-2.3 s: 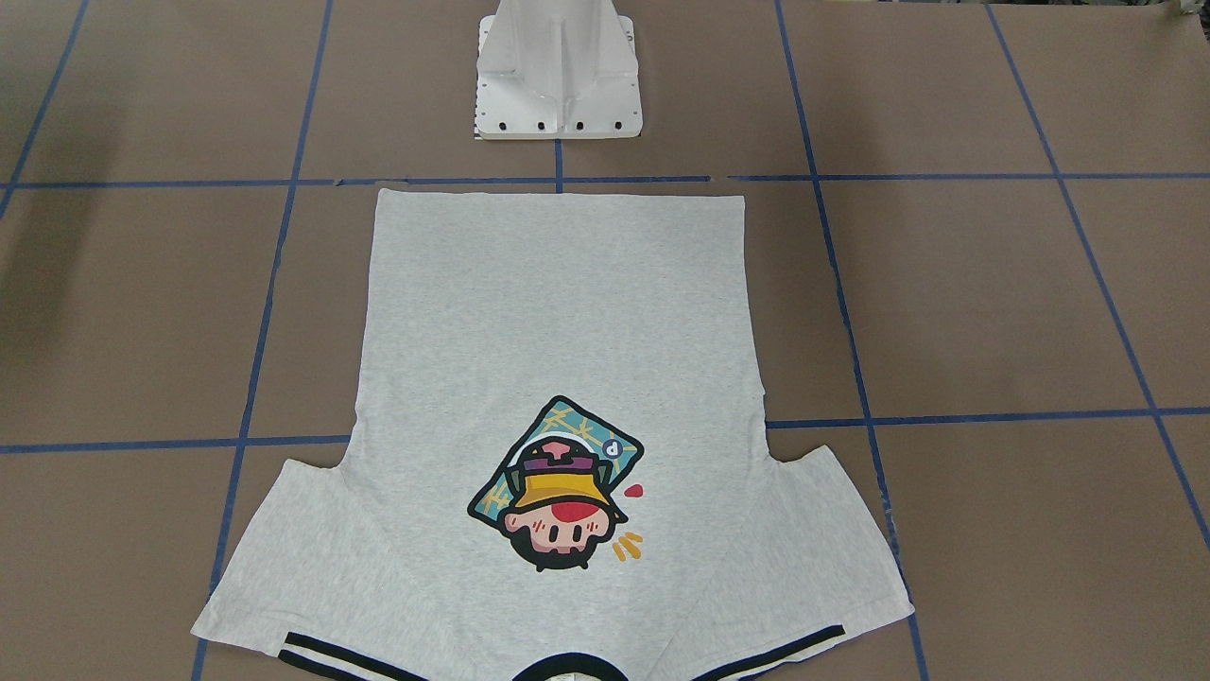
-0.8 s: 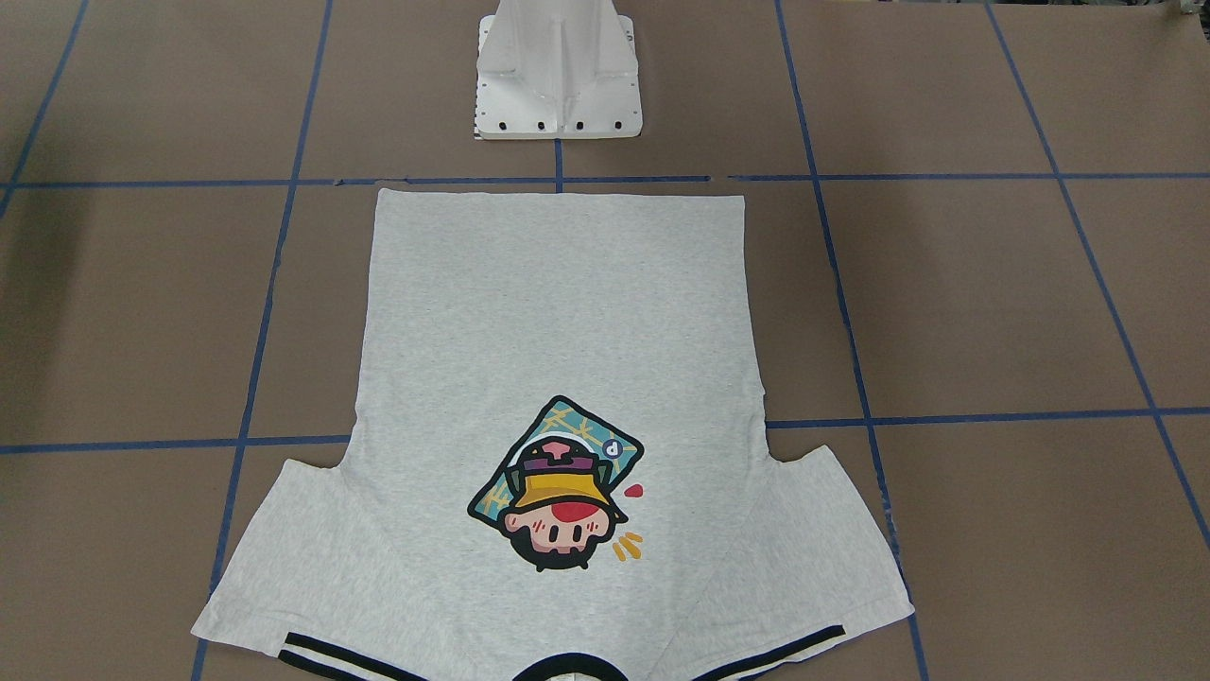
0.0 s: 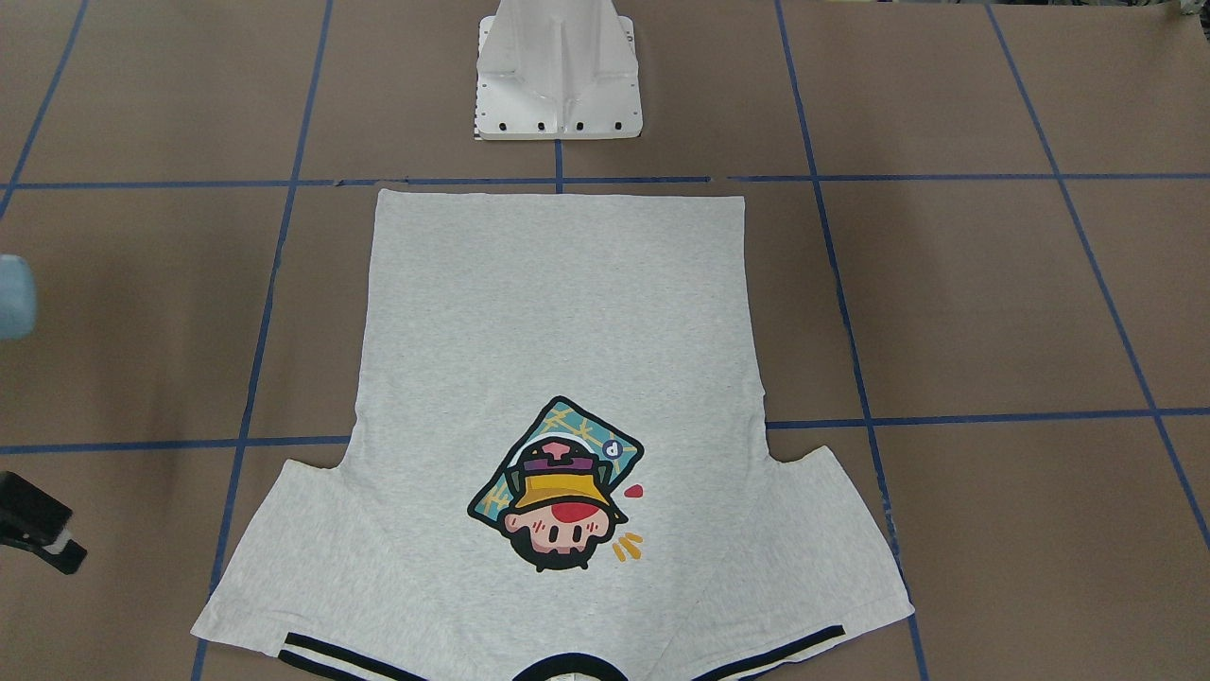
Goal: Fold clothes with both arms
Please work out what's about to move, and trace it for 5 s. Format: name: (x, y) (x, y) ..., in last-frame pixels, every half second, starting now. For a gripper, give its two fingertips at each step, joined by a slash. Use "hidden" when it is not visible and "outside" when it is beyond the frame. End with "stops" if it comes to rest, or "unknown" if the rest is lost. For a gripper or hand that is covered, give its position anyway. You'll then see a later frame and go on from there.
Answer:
robot's right gripper: (76, 563)/outside (221, 606)/(150, 615) (245, 608)/(179, 612) (243, 621)/(189, 622) (217, 629)/(209, 629) (212, 634)/(211, 634) (289, 639)/(288, 639) (343, 630)/(341, 629) (366, 629)/(365, 628) (366, 631)/(365, 630) (415, 629)/(365, 600)

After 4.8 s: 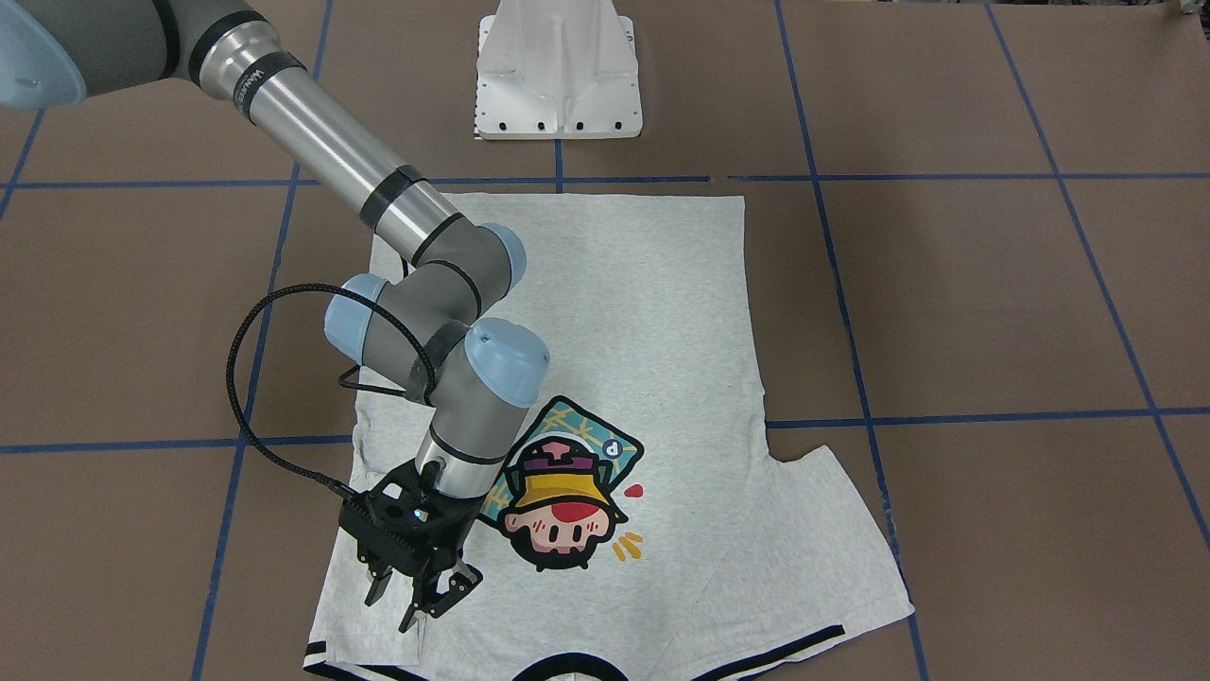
robot's left gripper: outside outside outside/(1126, 307) (1035, 497)/(978, 500) (959, 586)/(916, 595) (943, 608)/(907, 617) (911, 593)/(879, 600) (900, 588)/(875, 593) (895, 591)/(891, 592) (902, 599)/(901, 599) (833, 603)/(832, 603)
robot's right gripper: (395, 624)/(376, 608) (388, 625)/(303, 600) (187, 554)/(80, 555) (74, 494)/outside (66, 486)/outside stops

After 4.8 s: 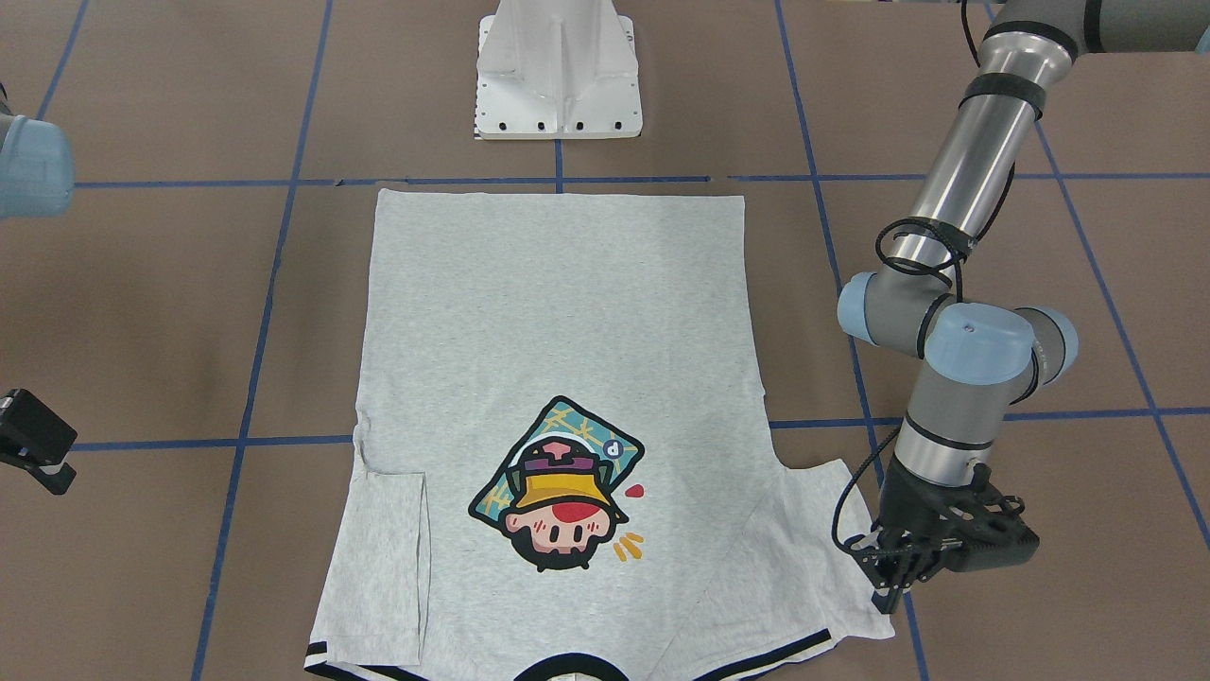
robot's left gripper: (880, 607)/(879, 607) (751, 586)/(750, 586) (719, 587)/(718, 587) (704, 591)/(699, 593) (703, 529)/(634, 537) (742, 376)/(668, 364) (722, 231)/(666, 218) (710, 199)/(676, 197) (744, 211)/(713, 211) stops
robot's right gripper: (65, 485)/outside (67, 485)/outside (73, 483)/outside (87, 479)/outside (144, 451)/(50, 455) (237, 302)/(165, 304) (335, 191)/(280, 186) (380, 152)/(335, 148) (375, 142)/(332, 141) stops

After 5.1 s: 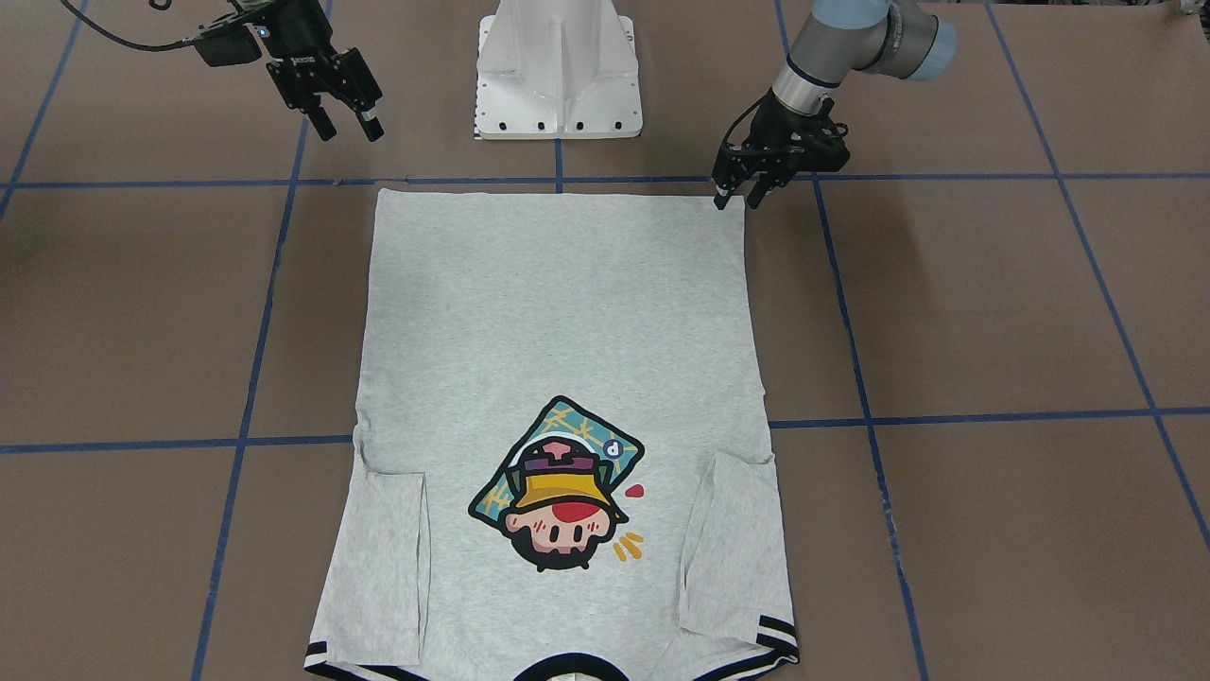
robot's left gripper: (747, 207)/(717, 207) (744, 206)/(716, 206) (744, 206)/(717, 206) (742, 205)/(718, 205) (734, 206)/(726, 206) (726, 202)/(725, 202) (708, 183)/(707, 183) stops
robot's right gripper: (377, 140)/(333, 140) (377, 140)/(333, 139) (377, 140)/(333, 140) (377, 140)/(333, 140) (377, 142)/(333, 141) (373, 150)/(331, 148) (365, 165)/(338, 156) (368, 187)/(342, 174) (391, 197)/(366, 185) (397, 196)/(373, 185) (399, 196)/(375, 185)

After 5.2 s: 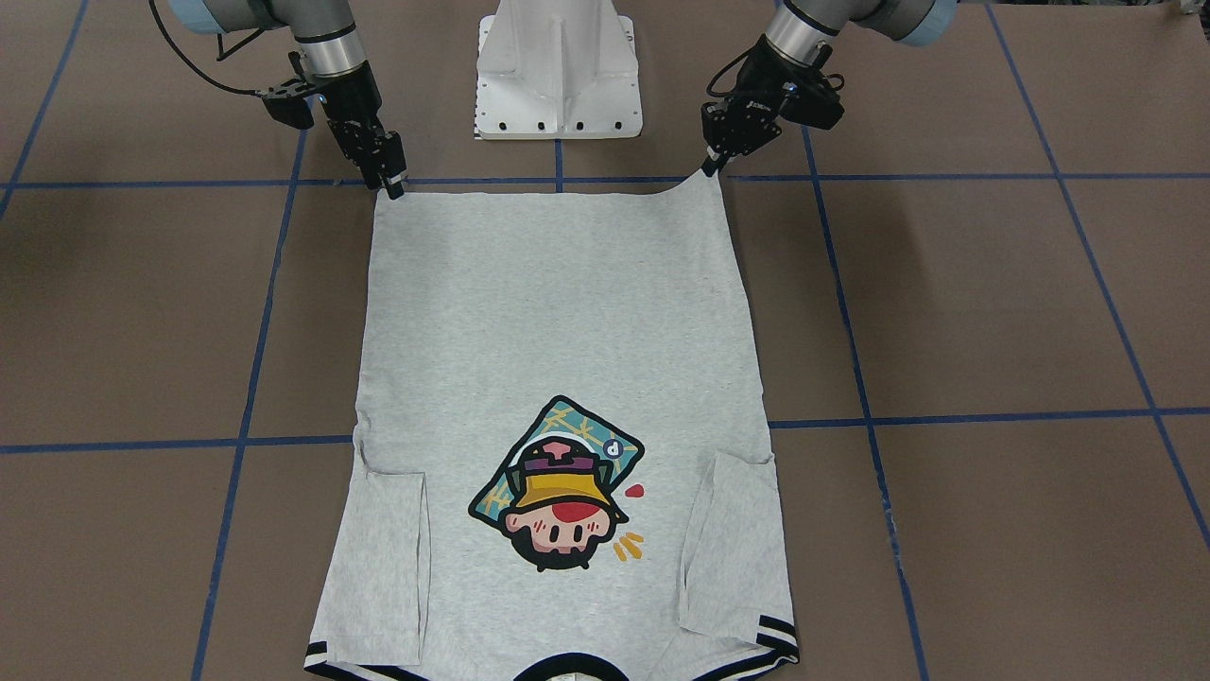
grey cartoon-print T-shirt: (556, 454) (556, 454) (554, 451) (550, 438) (541, 382) (547, 380) (551, 386) (552, 406) (554, 426) stops
robot's left gripper: (706, 175)/(705, 175) (704, 174)/(703, 174) (702, 173)/(701, 173) (706, 153)/(705, 153) (724, 34)/(722, 33) (692, 122)/(690, 122) (728, 256)/(727, 255) (740, 395)/(739, 395) (767, 465)/(765, 465) (774, 482)/(772, 482) (798, 479)/(769, 476)
robot's right gripper: (398, 197)/(376, 188) (397, 200)/(378, 191) (393, 200)/(392, 200) (370, 168)/(370, 167) (333, 61)/(332, 61) (365, 128)/(364, 127) (357, 263)/(356, 263) (352, 404)/(351, 404) (337, 457)/(336, 457) (330, 481)/(328, 480) (344, 486)/(301, 467)

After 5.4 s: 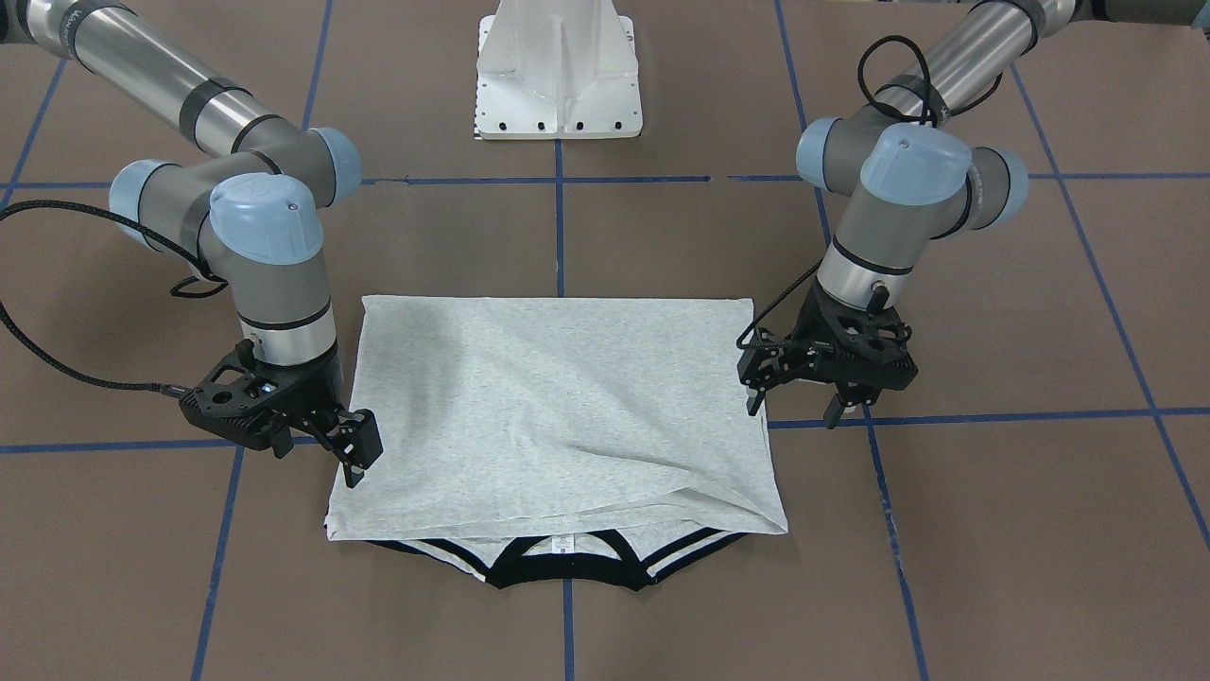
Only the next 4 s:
grey cartoon-print T-shirt: (558, 433) (558, 433) (558, 433) (558, 433) (558, 433) (558, 433) (558, 433) (558, 433) (618, 447)
robot's left gripper: (819, 424)/(753, 412) (765, 343)/(709, 330) (752, 318)/(704, 308) (751, 303)/(724, 298) (741, 303)/(733, 301) (746, 305)/(736, 303) (743, 305)/(734, 304) (744, 305)/(744, 305) (824, 354)/(824, 354)

